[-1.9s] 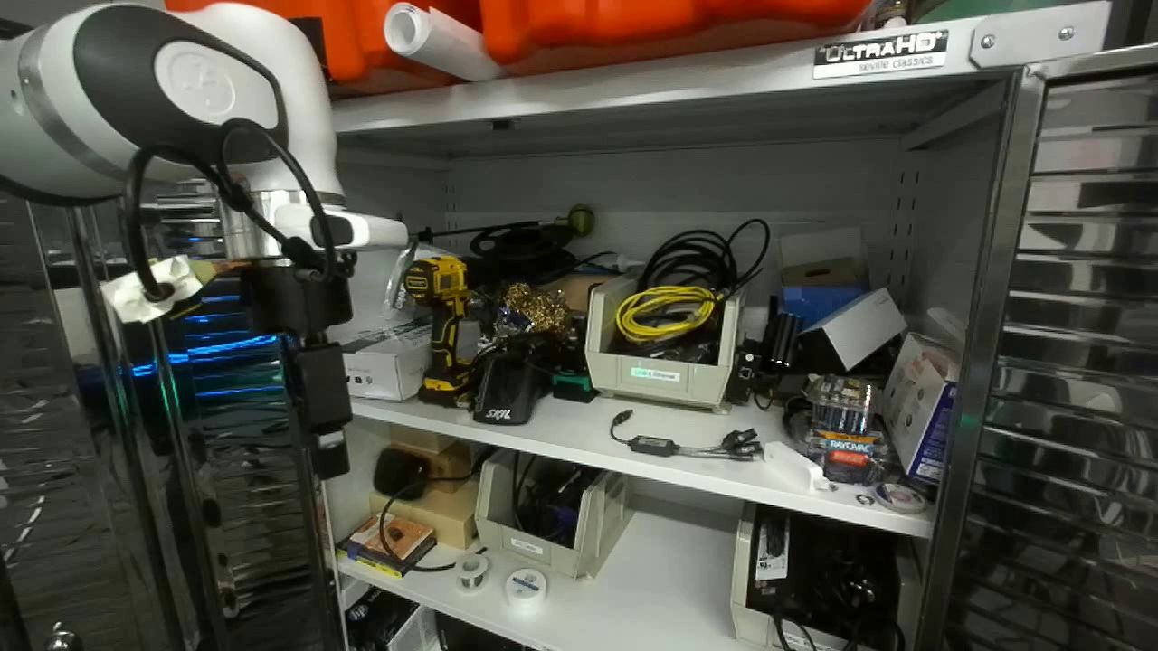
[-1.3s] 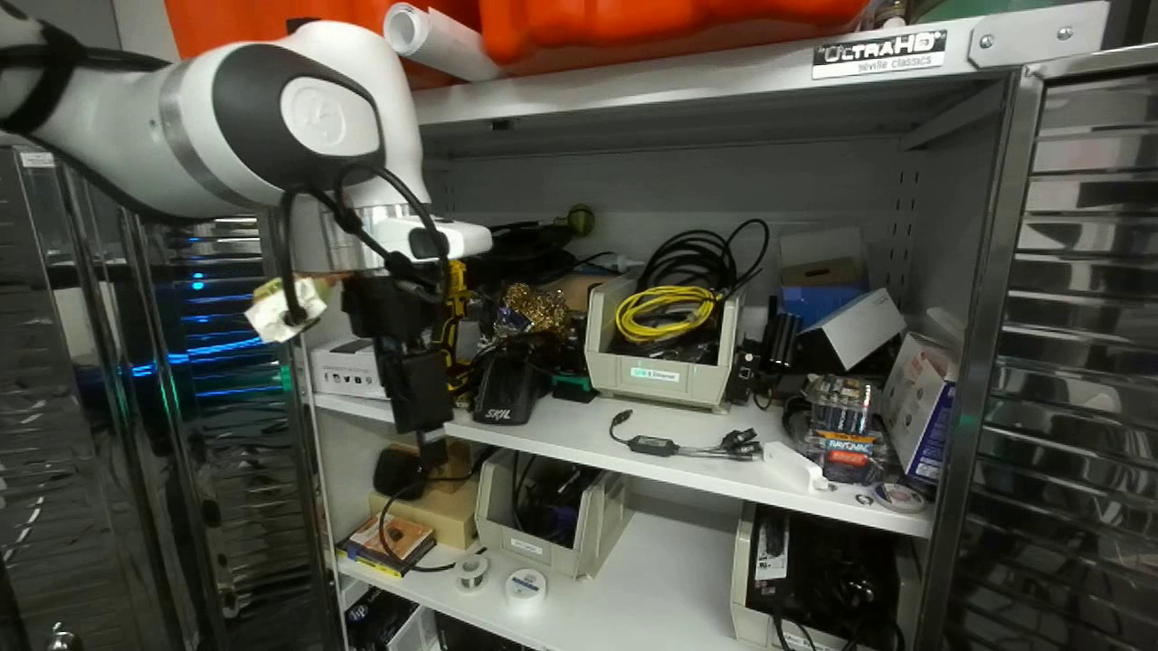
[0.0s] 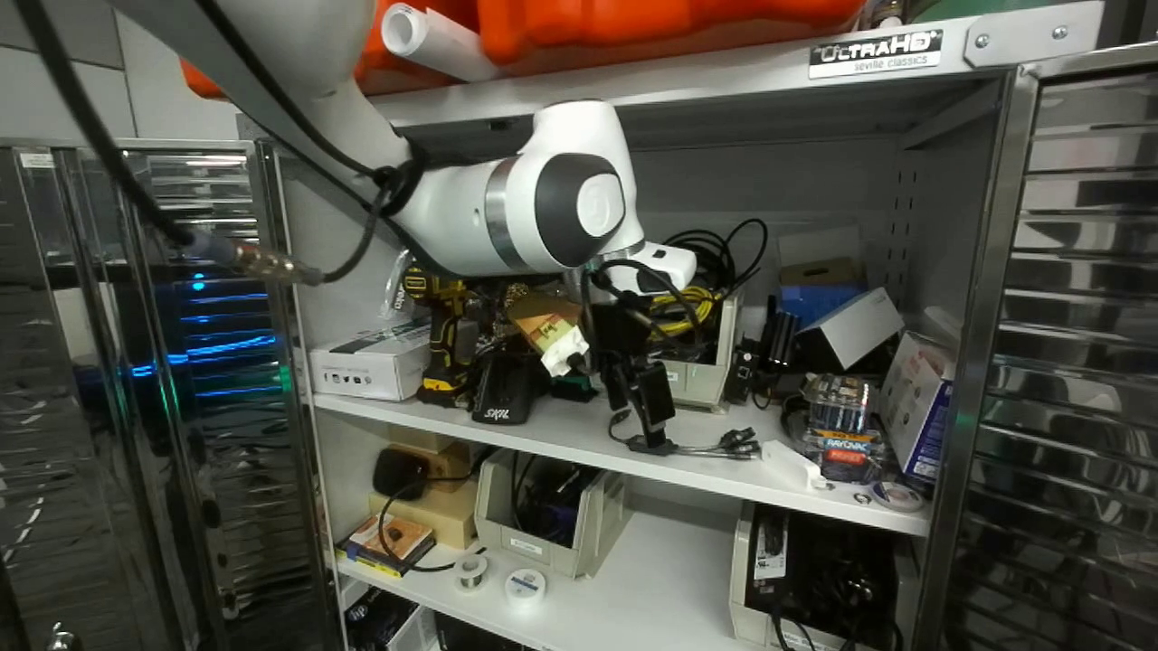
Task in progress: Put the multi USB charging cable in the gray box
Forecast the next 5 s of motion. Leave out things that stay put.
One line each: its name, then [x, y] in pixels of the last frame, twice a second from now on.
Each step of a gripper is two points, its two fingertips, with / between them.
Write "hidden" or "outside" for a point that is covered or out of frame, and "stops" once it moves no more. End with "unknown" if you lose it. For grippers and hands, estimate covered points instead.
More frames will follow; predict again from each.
black multi USB charging cable: [684, 445] [684, 445] [684, 445] [684, 445] [684, 445] [684, 445] [682, 442] [654, 435] [638, 444] [627, 437] [643, 388]
gripper: [658, 444]/[622, 410] [689, 443]/[654, 411] [683, 443]/[652, 414] [673, 440]/[646, 414] [675, 459]/[649, 433] [672, 457]/[649, 435] [666, 452]/[651, 437] [662, 449]/[652, 440] [638, 460]/[628, 451] [617, 442]/[608, 433] [637, 364]/[630, 353]

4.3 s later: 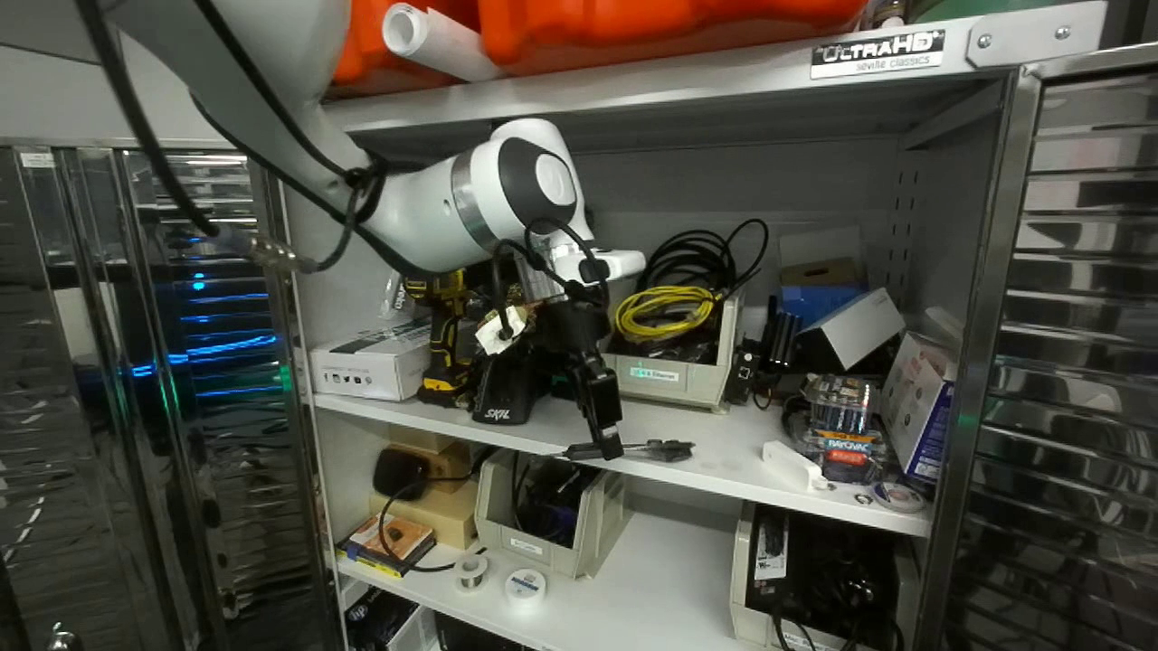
black multi USB charging cable: [624, 450] [633, 411] [668, 338] [689, 295] [697, 278] [686, 287] [676, 301] [669, 308] stops
gripper: [617, 456]/[608, 448] [626, 391]/[618, 381] [664, 317]/[656, 306] [685, 257]/[674, 245] [699, 250]/[688, 238] [702, 279]/[691, 267] [688, 300]/[672, 284] [665, 301]/[633, 270] [641, 317]/[611, 286] [606, 348]/[578, 320] [522, 386]/[490, 357]

